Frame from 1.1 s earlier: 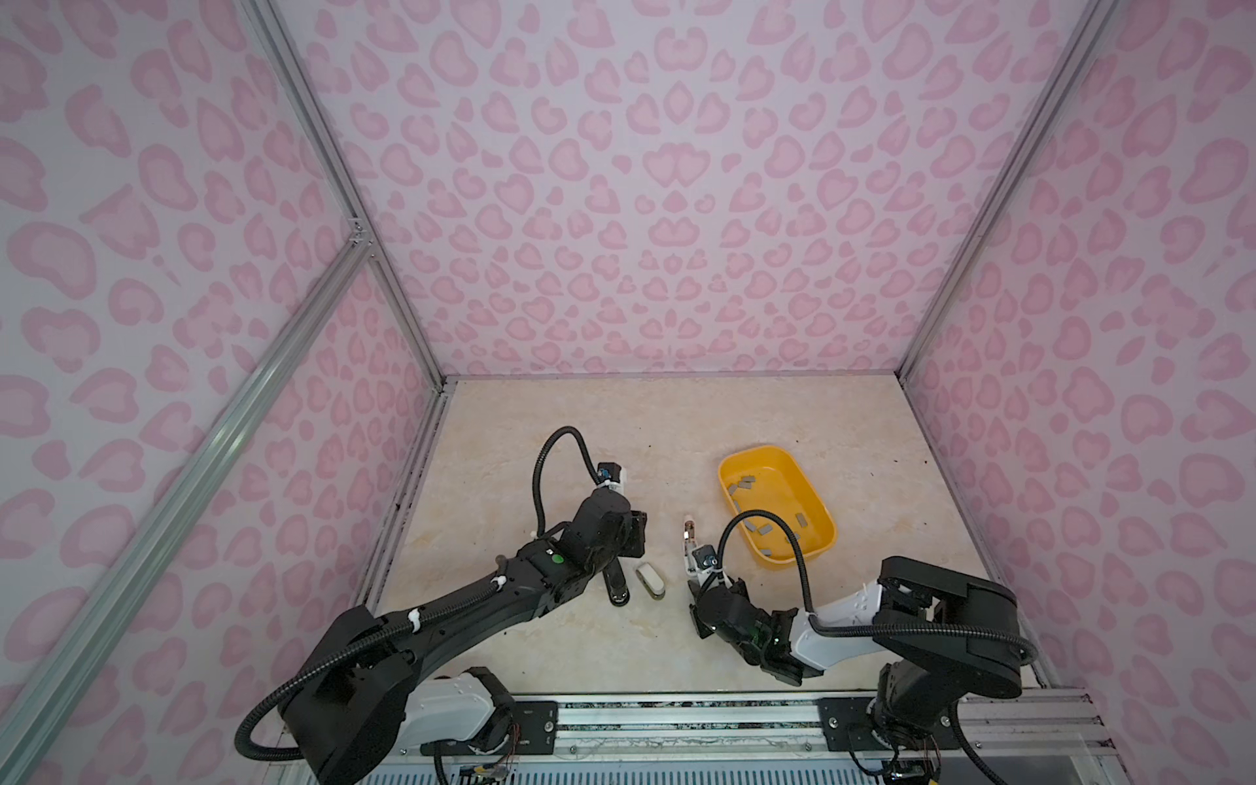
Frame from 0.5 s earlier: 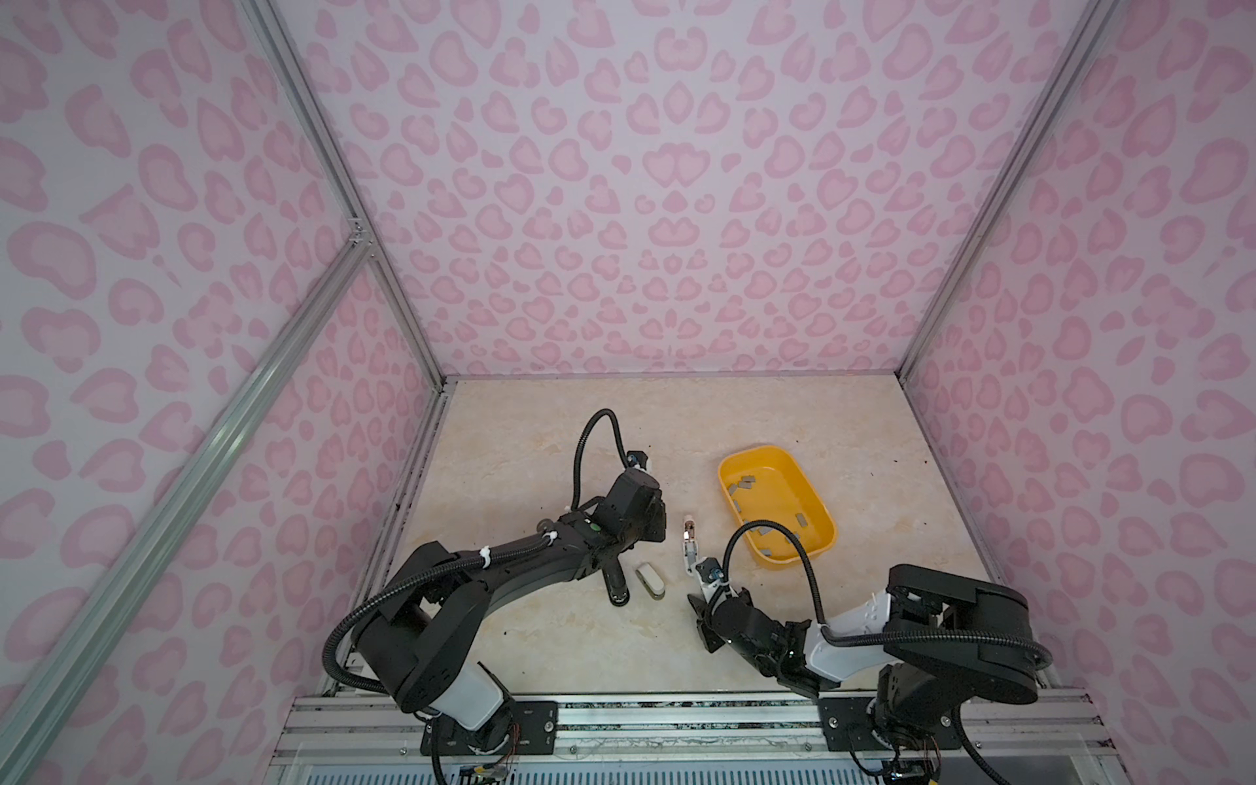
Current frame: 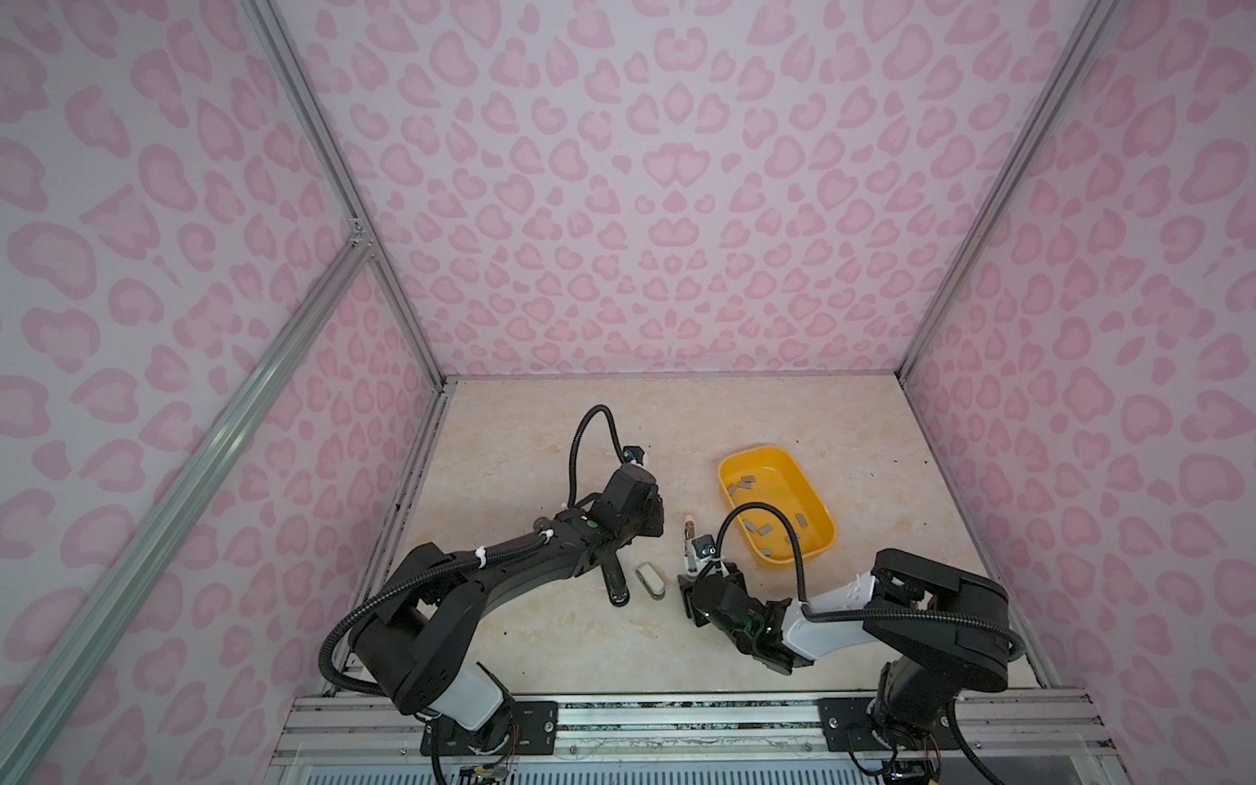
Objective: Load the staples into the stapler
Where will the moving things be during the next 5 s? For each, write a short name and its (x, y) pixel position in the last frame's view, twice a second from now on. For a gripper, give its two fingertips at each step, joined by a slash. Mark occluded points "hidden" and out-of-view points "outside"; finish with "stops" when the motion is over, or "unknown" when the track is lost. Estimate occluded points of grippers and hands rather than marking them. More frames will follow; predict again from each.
robot's left gripper: (644, 503)/(662, 504) (643, 502)/(660, 503) (650, 502)/(667, 504) (671, 523)/(687, 528) (680, 542)/(696, 549) (680, 545)/(696, 553) (683, 547)/(696, 554) (683, 552)/(695, 559) stops
robot's right gripper: (681, 578)/(709, 566) (687, 566)/(699, 562) (691, 573)/(701, 568) (691, 573)/(701, 568) (688, 580)/(708, 569) (700, 568)/(716, 560) stops

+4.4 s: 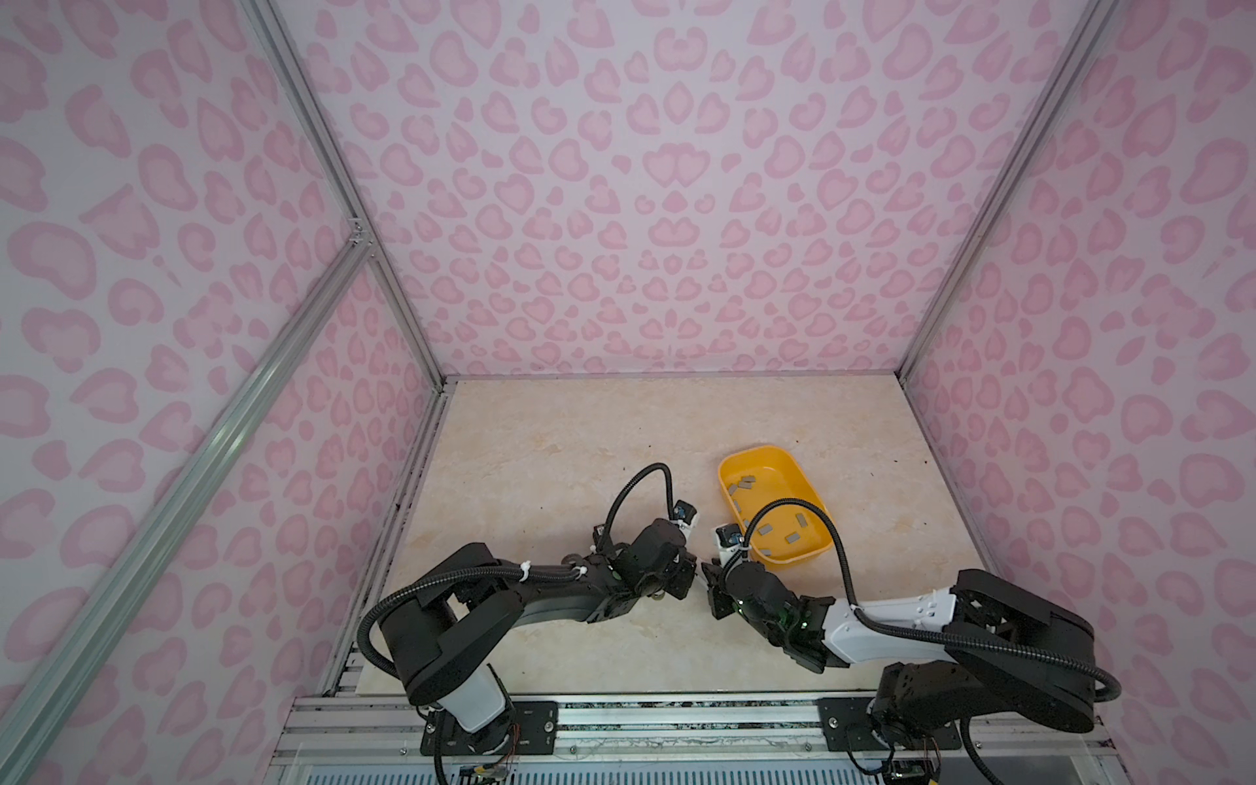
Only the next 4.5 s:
robot's left gripper: (686, 555)/(696, 561) (687, 557)/(697, 563) (687, 559)/(697, 565) (685, 535)/(699, 542) (579, 458)/(634, 460) (452, 513)/(500, 495) (460, 499)/(501, 485) (472, 488)/(521, 478) stops
robot's right gripper: (704, 566)/(712, 562) (705, 566)/(712, 564) (705, 566)/(712, 563) (697, 550)/(715, 544) (778, 467)/(824, 479) (891, 468)/(943, 494) (863, 475)/(913, 493) (837, 478)/(887, 487) stops

